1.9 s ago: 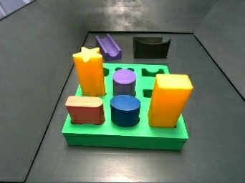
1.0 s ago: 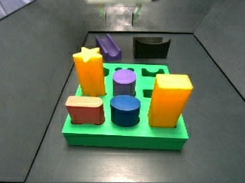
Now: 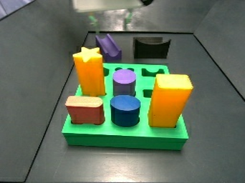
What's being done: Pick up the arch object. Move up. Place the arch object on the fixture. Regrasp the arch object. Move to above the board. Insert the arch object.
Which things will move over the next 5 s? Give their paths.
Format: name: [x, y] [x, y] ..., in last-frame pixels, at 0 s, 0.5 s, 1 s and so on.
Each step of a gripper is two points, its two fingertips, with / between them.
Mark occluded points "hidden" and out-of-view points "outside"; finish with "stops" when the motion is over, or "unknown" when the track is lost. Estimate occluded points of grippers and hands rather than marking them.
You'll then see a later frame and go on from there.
purple arch block: [109, 48] [109, 48] [109, 48] [109, 48] [109, 48] [108, 48] [108, 48] [108, 43] [108, 36] [107, 28] [108, 13]
gripper: [126, 31]/[101, 34] [125, 41]/[103, 46] [124, 49]/[103, 53] [122, 52]/[101, 56] [122, 55]/[101, 59] [116, 57]/[107, 59] [116, 57]/[107, 59] [116, 57]/[106, 58] [116, 49]/[106, 50] [116, 38]/[106, 39] [116, 23]/[105, 25]

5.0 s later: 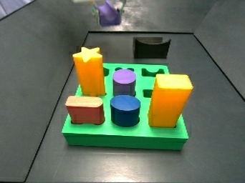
purple arch block: [108, 13] [108, 1] [118, 2] [129, 3] [139, 3] [152, 2] [153, 6] [153, 10] [153, 19] [152, 30] [152, 38]
gripper: [116, 23]/[105, 25] [115, 6]/[103, 7] [125, 9]/[113, 9] [137, 10]/[125, 10] [146, 10]/[134, 10] [159, 9]/[146, 9] [164, 8]/[152, 9] [164, 8]/[151, 8] [163, 11]/[151, 10] [161, 32]/[149, 32] [161, 39]/[149, 39]

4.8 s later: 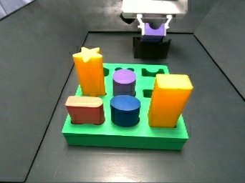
gripper: [161, 38]/[149, 37] [169, 37]/[143, 37] [174, 16]/[146, 16] outside outside outside outside outside outside outside outside

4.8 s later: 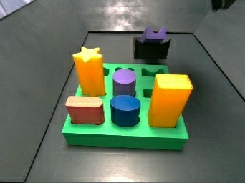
purple arch block: [152, 39] [152, 39] [152, 39] [154, 30] [156, 16] [159, 1] hidden [145, 0] [136, 1] [126, 2] [125, 3]
gripper: outside [171, 12]/[145, 12] [168, 31]/[143, 31] [161, 35]/[150, 35] [166, 17]/[154, 16] outside outside outside outside outside outside

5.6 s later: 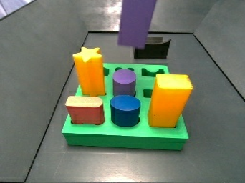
purple arch block: [138, 13] [152, 21] [165, 29] [169, 37] [166, 43] [163, 44] [161, 47] [162, 55] [160, 56] [153, 56] [143, 56]
green shape-sorter board: [125, 107] [125, 107] [125, 107] [125, 107] [125, 107] [125, 107] [126, 106] [129, 104] [134, 102] [123, 102] [109, 102]
yellow star peg: [90, 72] [90, 72] [90, 72] [90, 72] [90, 72] [90, 72] [91, 71] [95, 69] [98, 69] [89, 68] [77, 68]
purple cylinder: [124, 84] [124, 84] [124, 84] [124, 84] [124, 84] [124, 84] [125, 83] [128, 81] [131, 79] [122, 79] [110, 79]
red rounded block: [85, 110] [85, 110] [85, 110] [85, 110] [85, 110] [85, 110] [87, 109] [90, 106] [96, 106] [85, 106] [69, 104]
blue oval peg: [125, 111] [125, 111] [125, 111] [125, 111] [125, 111] [125, 111] [126, 110] [130, 106] [135, 105] [124, 105] [108, 105]
yellow rectangular block: [169, 100] [169, 100] [169, 100] [169, 100] [169, 100] [169, 100] [170, 99] [173, 97] [177, 94] [166, 94] [149, 95]
gripper: outside [167, 5]/[148, 2] [177, 17]/[159, 16] [177, 30]/[161, 29] [177, 33]/[161, 33] [167, 33]/[151, 32] [173, 40]/[157, 39] [170, 51]/[155, 51] [170, 49]/[156, 49] [159, 50]/[145, 50] [150, 50]/[136, 50]

